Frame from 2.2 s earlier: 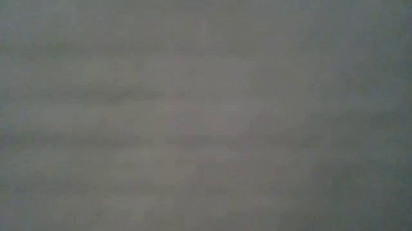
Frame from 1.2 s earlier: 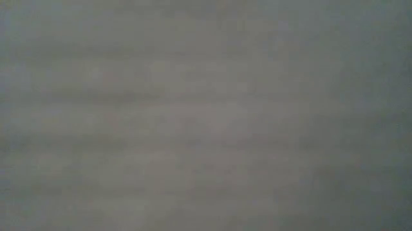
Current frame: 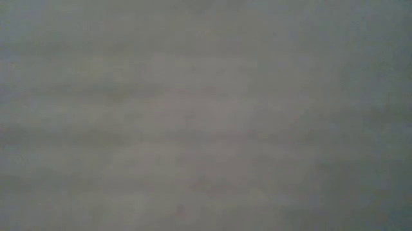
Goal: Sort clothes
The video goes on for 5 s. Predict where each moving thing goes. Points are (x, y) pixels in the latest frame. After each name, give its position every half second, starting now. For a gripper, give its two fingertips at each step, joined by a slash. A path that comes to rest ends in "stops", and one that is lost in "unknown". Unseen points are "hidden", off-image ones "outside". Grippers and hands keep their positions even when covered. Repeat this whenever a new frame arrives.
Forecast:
light gray cloth: (206, 108) (206, 111) (206, 110) (206, 107) (206, 108) (206, 116) stops

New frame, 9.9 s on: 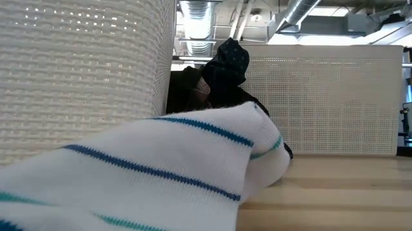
white striped sock: (148, 176) (148, 176) (148, 176) (149, 176) (152, 176) (156, 166) (164, 128) hidden hidden hidden hidden
right gripper: outside outside outside (245, 89)/(265, 72) (230, 148)/(245, 135) (238, 128)/(246, 122) (269, 51)/(277, 47) outside outside outside outside

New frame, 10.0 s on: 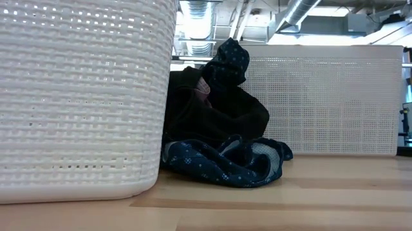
white woven plastic basket: (84, 98) (84, 98) (90, 94) (95, 95) (100, 96) (100, 96) (100, 96) (96, 92) (93, 90) stops
blue patterned garment: (225, 160) (225, 160) (228, 161) (234, 161) (239, 162) (239, 162) (239, 162) (237, 161) (230, 160) stops
left gripper: outside outside outside outside outside outside (66, 40)/(161, 77) (20, 58)/(110, 79) (8, 76)/(80, 99) (21, 69)/(59, 113) outside

